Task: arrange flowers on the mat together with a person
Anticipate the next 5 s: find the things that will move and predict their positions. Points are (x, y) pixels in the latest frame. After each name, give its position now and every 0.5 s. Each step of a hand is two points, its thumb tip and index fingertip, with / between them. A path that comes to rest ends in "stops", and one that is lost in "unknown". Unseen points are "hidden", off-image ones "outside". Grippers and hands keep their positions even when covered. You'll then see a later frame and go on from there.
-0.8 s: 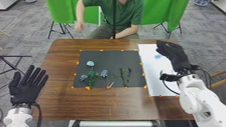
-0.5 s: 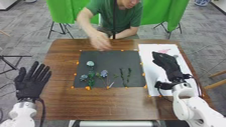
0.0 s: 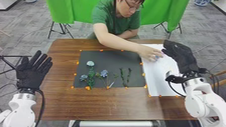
light blue flower: (159, 56) (133, 65) (112, 72) stops
small grey-blue flower: hidden hidden hidden hidden hidden (176, 57) hidden hidden hidden hidden (127, 69)
left robot hand: (25, 57)/(39, 51) (25, 60)/(39, 53) (24, 62)/(39, 56) (24, 63)/(38, 57) (23, 65)/(38, 59) (24, 66)/(38, 59) (25, 66)/(39, 59) (25, 66)/(39, 59) (25, 67)/(39, 61) (26, 68)/(40, 61) (26, 69)/(40, 62)
right robot hand: (162, 50)/(165, 41) (160, 55)/(162, 46) (159, 59)/(160, 49) (161, 59)/(160, 50) (167, 60)/(167, 51) (173, 59)/(171, 49) (174, 60)/(172, 53) (174, 62)/(172, 58) (165, 61)/(162, 59) (142, 62)/(139, 59) (129, 67)/(126, 64)
human hand on the left: (159, 53)/(163, 57) (132, 63)/(136, 65) (107, 65)/(111, 66) (98, 39)/(101, 41) (105, 24)/(107, 28) stops
human hand on the right: outside outside (111, 36)/(108, 40) (111, 36)/(109, 40) (112, 37)/(110, 40) (115, 37)/(115, 40) stops

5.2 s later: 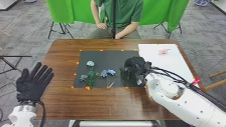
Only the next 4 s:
pink flower: (164, 52) (164, 52) (164, 52) (164, 52) (164, 52) (164, 52) (157, 57) (146, 65) (135, 73)
left robot hand: (25, 69)/(40, 63) (24, 71)/(38, 64) (24, 71)/(38, 65) (23, 71)/(37, 65) (19, 72)/(33, 65) (18, 73)/(32, 66) stops
right robot hand: (129, 70)/(125, 67) (128, 71)/(123, 68) (130, 69)/(126, 64) (141, 59)/(138, 53) (157, 62)/(158, 52) (165, 65)/(169, 52) (165, 66)/(170, 52) (164, 66)/(169, 53) (162, 67)/(167, 54)
human hand on the left: (105, 25)/(106, 29) (105, 25)/(106, 29) (105, 25)/(106, 29) (107, 25)/(108, 29) (113, 24)/(113, 29) (143, 39)/(146, 42) (155, 55)/(160, 56) (144, 64)/(148, 66) (133, 73)/(136, 76)
human hand on the right: (116, 37)/(115, 40) (116, 37)/(115, 40) (116, 37)/(115, 40) (116, 37)/(115, 40) (112, 36)/(111, 39) (110, 35)/(109, 39) stops

